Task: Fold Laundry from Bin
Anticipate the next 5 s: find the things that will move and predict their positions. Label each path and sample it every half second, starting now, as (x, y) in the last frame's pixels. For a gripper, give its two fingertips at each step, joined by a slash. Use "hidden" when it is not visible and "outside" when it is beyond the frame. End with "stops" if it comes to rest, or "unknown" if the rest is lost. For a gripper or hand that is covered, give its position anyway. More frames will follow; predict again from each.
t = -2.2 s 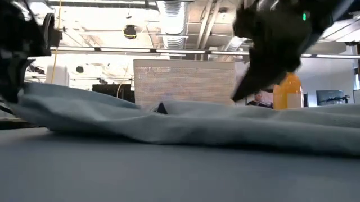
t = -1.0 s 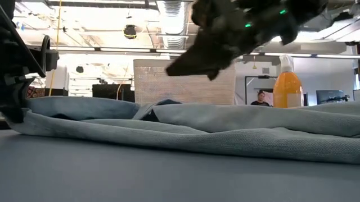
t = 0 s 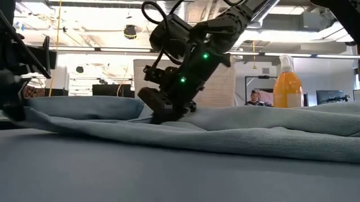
light blue jeans: (211, 127) (210, 127) (208, 126) (207, 126) (205, 125) (210, 123) (226, 122) (226, 123) (229, 124) (226, 126) (219, 128)
robot's left gripper: (17, 116)/(17, 116) (3, 107)/outside (93, 47)/(94, 44) (128, 85)/(131, 84) (131, 104)/(134, 105) (94, 54)/(94, 54) (78, 47)/(78, 47) (73, 51)/(73, 51) (70, 52)/(70, 52) (65, 50)/(69, 52) (84, 62)/(88, 63)
robot's right gripper: (162, 145)/(162, 145) (172, 135)/(173, 135) (172, 135)/(173, 135) (171, 136)/(172, 136) (171, 136)/(172, 136) (188, 138)/(189, 138) (201, 133)/(202, 132) (143, 79)/(143, 79) (138, 143)/(138, 143) (137, 84)/(137, 85) (142, 91)/(143, 91)

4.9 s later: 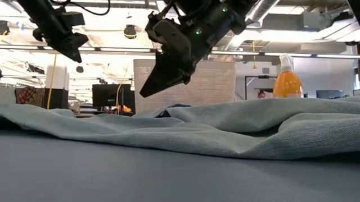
light blue jeans: (219, 128) (219, 128) (219, 129) (219, 129) (219, 128) (219, 128) (219, 128) (219, 128) (218, 127) (217, 125) (215, 117)
robot's left gripper: (79, 58)/(83, 60) (87, 103)/(88, 104) (84, 125)/(84, 128) (85, 120)/(85, 121) (115, 95)/(115, 95) (137, 113)/(138, 116) (143, 125)/(147, 130) (143, 120)/(143, 120) (143, 93)/(143, 93) (134, 78)/(134, 78) (112, 57)/(112, 57)
robot's right gripper: (142, 91)/(143, 92) (148, 127)/(148, 127) (156, 117)/(157, 117) (191, 143)/(192, 142) (203, 83)/(203, 83) (233, 78)/(234, 79) (236, 83)/(237, 84) (248, 96)/(250, 97) (235, 105)/(243, 106) (232, 119)/(240, 123) (220, 102)/(221, 102)

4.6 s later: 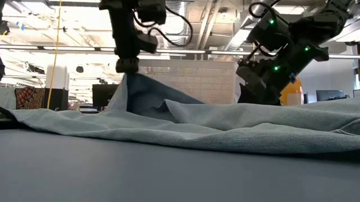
light blue jeans: (217, 125) (215, 116) (201, 110) (209, 123) (212, 126) (213, 128) (215, 130) stops
robot's left gripper: (132, 74)/(132, 74) (108, 54)/(108, 54) (91, 52)/(91, 52) (82, 51)/(82, 51) (70, 67)/(70, 67) (60, 70)/(60, 70) (60, 79)/(55, 80) (76, 63)/(73, 64) (73, 87)/(78, 87) (58, 105)/(63, 105) (77, 110)/(77, 110)
robot's right gripper: (230, 116)/(236, 119) (216, 94)/(216, 94) (201, 44)/(202, 47) (258, 98)/(259, 103) (334, 147)/(330, 148) (348, 160)/(348, 161) (352, 161)/(351, 162) (350, 161)/(349, 162) (343, 156)/(341, 157) (341, 155)/(339, 155) (340, 155)/(338, 155)

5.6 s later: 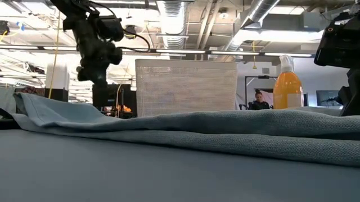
light blue jeans: (215, 131) (215, 131) (215, 131) (215, 131) (215, 132) (218, 128) (219, 126) (218, 129) (217, 131) (220, 132) (222, 133)
robot's left gripper: (104, 91)/(104, 91) (81, 93)/(83, 94) (77, 99)/(74, 103) (83, 106)/(80, 111) (78, 123)/(78, 123) (102, 82)/(102, 82) (87, 77)/(87, 77) (82, 70)/(82, 70) (80, 79)/(77, 81) (76, 66)/(71, 67) (69, 93)/(63, 94)
robot's right gripper: (335, 153)/(333, 153) (331, 153)/(329, 153) (330, 152)/(328, 153) (329, 152)/(327, 152) (328, 151)/(326, 151) (328, 151)/(326, 151) (327, 151)/(325, 151) (319, 149)/(317, 150) (310, 114)/(308, 115) (254, 93)/(254, 95) (244, 87)/(243, 89)

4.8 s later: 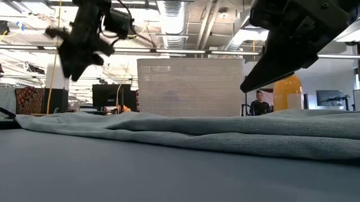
robot's left gripper: (73, 82)/(66, 81) (69, 108)/(61, 111) (65, 117)/(52, 122) (71, 106)/(70, 106) (76, 71)/(76, 71) (35, 94)/(35, 94) (39, 100)/(39, 100) (53, 90)/(51, 90) (75, 81)/(67, 84) (114, 96)/(109, 96) (133, 108)/(128, 109)
robot's right gripper: (242, 88)/(242, 90) (247, 86)/(246, 87) (246, 86)/(246, 88) (246, 86)/(245, 88) (246, 86)/(245, 88) (251, 85)/(250, 87) (235, 81)/(235, 83) (258, 146)/(258, 146) (278, 55)/(275, 61) (334, 9)/(325, 19) outside

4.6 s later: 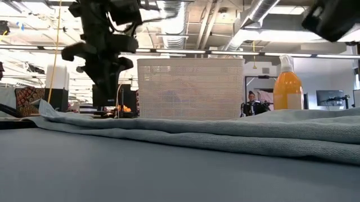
light blue jeans: (228, 135) (229, 135) (234, 129) (234, 124) (235, 127) (242, 126) (249, 125) (250, 125) (250, 124) (251, 124) (248, 123)
robot's left gripper: (116, 95)/(111, 96) (134, 121)/(129, 123) (162, 146)/(157, 151) (201, 138)/(195, 144) (157, 127)/(152, 131) (166, 140)/(163, 144) (157, 88)/(153, 88) (76, 98)/(69, 102) (66, 101)/(62, 107) (78, 112)/(76, 117) (101, 97)/(101, 97)
robot's right gripper: (335, 27)/(327, 36) outside (308, 87)/(304, 89) (252, 132)/(251, 130) (341, 146)/(339, 143) (333, 67)/(332, 69) (207, 85)/(208, 85) (183, 130)/(185, 130) stops

